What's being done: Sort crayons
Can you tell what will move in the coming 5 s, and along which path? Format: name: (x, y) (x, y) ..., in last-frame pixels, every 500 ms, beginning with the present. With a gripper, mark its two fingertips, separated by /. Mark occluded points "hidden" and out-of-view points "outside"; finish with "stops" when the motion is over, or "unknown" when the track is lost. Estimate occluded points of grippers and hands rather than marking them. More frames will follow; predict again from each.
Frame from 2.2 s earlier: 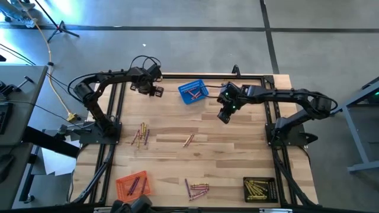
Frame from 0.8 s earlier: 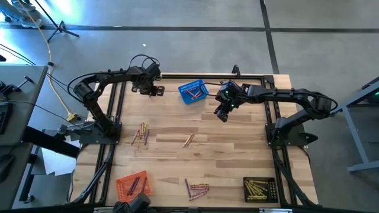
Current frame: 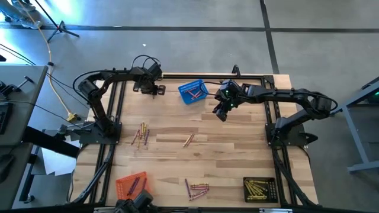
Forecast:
pink crayon: (153, 93) (154, 92) (159, 89) (181, 80) (193, 86) (194, 92) stops
robot's left gripper: (151, 95)/(154, 95) (152, 97)/(152, 97) (159, 92)/(159, 92) (182, 81)/(182, 81) (192, 86)/(192, 86) (190, 89)/(192, 90) (194, 92)/(195, 93) (150, 114)/(152, 116) (141, 132)/(143, 133) (144, 137)/(146, 137) (144, 141)/(148, 142)

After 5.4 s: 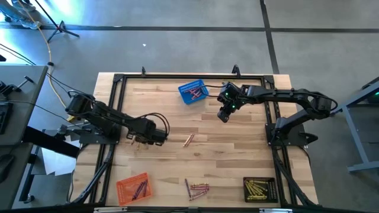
purple crayon: (147, 137) (147, 137) (148, 137) (153, 138) (145, 180) hidden hidden (131, 184) stops
robot's left gripper: (145, 140)/(149, 141) (145, 138)/(149, 139) (147, 139)/(149, 139) (152, 139)/(152, 139) (147, 181)/(147, 181) (132, 197)/(132, 197) (129, 191)/(132, 192) (134, 155)/(137, 156) (148, 141)/(151, 143) (137, 142)/(140, 142) (135, 143)/(138, 144)
robot's right gripper: (218, 114)/(219, 113) (218, 114)/(219, 113) (218, 114)/(219, 113) (218, 113)/(219, 112) (218, 113)/(219, 112) (215, 111)/(216, 109) (215, 111)/(216, 109) (211, 108)/(212, 107) stops

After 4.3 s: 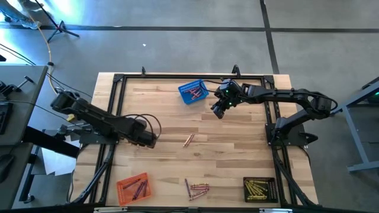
yellow crayon: hidden (142, 131) (142, 131) (142, 131) (142, 131) (141, 132) (141, 132) hidden (159, 112) (167, 101) (178, 100)
yellow crayon: (139, 141) (139, 141) (139, 141) (139, 141) (139, 141) (139, 141) (140, 141) (150, 137) (165, 132) (172, 131) (179, 130)
robot's left gripper: (140, 141)/(143, 142) (136, 143)/(139, 144) (135, 143)/(138, 144) (135, 143)/(138, 144) (136, 142)/(138, 142) (136, 142)/(139, 143) (137, 145)/(138, 145) (144, 143)/(144, 143) (159, 114)/(159, 114) (170, 102)/(170, 102) (179, 101)/(179, 101)
robot's right gripper: (212, 108)/(213, 107) (212, 108)/(213, 107) (212, 108)/(213, 107) (212, 108)/(213, 107) (212, 108)/(213, 107) (212, 108)/(213, 107) (212, 108)/(213, 107) (212, 108)/(213, 107) (199, 107)/(200, 106) (192, 103)/(193, 101) (190, 105)/(192, 103)

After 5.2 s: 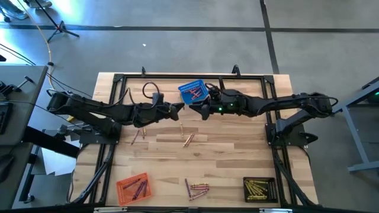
yellow crayon: (182, 101) (191, 108) (192, 109) (200, 107) (234, 121) (249, 178) (258, 190) stops
robot's left gripper: (184, 104)/(184, 104) (192, 113)/(192, 113) (194, 112)/(194, 112) (194, 112)/(196, 113) (193, 119)/(194, 120) (189, 115)/(190, 117) (187, 114)/(189, 115) (173, 125)/(174, 127) (143, 128)/(144, 131) (137, 120)/(139, 122) (136, 119)/(138, 121)
robot's right gripper: (190, 106)/(193, 104) (190, 105)/(193, 103) (191, 106)/(192, 105) (195, 104)/(195, 104) (244, 137)/(244, 137) (254, 186)/(255, 185) (258, 188)/(261, 184) (242, 174)/(243, 169) (214, 136)/(218, 134) (192, 129)/(197, 126) (185, 129)/(189, 126)

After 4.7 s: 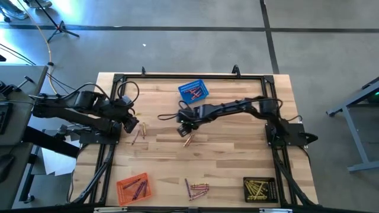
pink crayon: (189, 141) (189, 141) (193, 143) (197, 146) stops
peach crayon: (188, 140) (188, 140) (191, 142) (193, 144) stops
robot's left gripper: (136, 119)/(138, 121) (136, 118)/(138, 120) (137, 116)/(139, 118) (138, 115)/(140, 117) (151, 115)/(154, 116) (171, 119)/(173, 121) (173, 120)/(176, 121) (173, 120)/(175, 122) (168, 117)/(170, 119) (158, 108)/(160, 111) (155, 96)/(157, 99)
robot's right gripper: (186, 128)/(191, 125) (185, 129)/(190, 126) (186, 127)/(187, 126) (210, 127)/(210, 127) (241, 151)/(241, 150) (253, 191)/(253, 190) (266, 187)/(267, 184) (262, 180)/(262, 177) (232, 125)/(235, 122) (221, 95)/(224, 94) (216, 92)/(220, 91)

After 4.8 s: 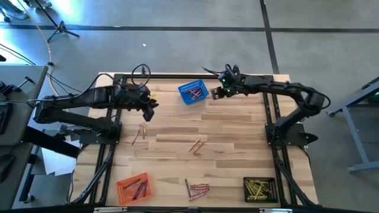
robot's left gripper: (156, 102)/(158, 105) (151, 89)/(154, 91) (149, 86)/(152, 87) (148, 85)/(151, 86) (148, 85)/(151, 86) (149, 85)/(151, 87) (149, 88)/(151, 89) stops
robot's right gripper: (217, 93)/(221, 92) (225, 86)/(228, 82) (225, 81)/(227, 77) (224, 81)/(226, 78) (222, 80)/(225, 79) (219, 79)/(223, 78) (221, 82)/(225, 81) (229, 81)/(233, 80) (234, 88)/(238, 86) (241, 86)/(243, 82) (239, 84)/(242, 81)

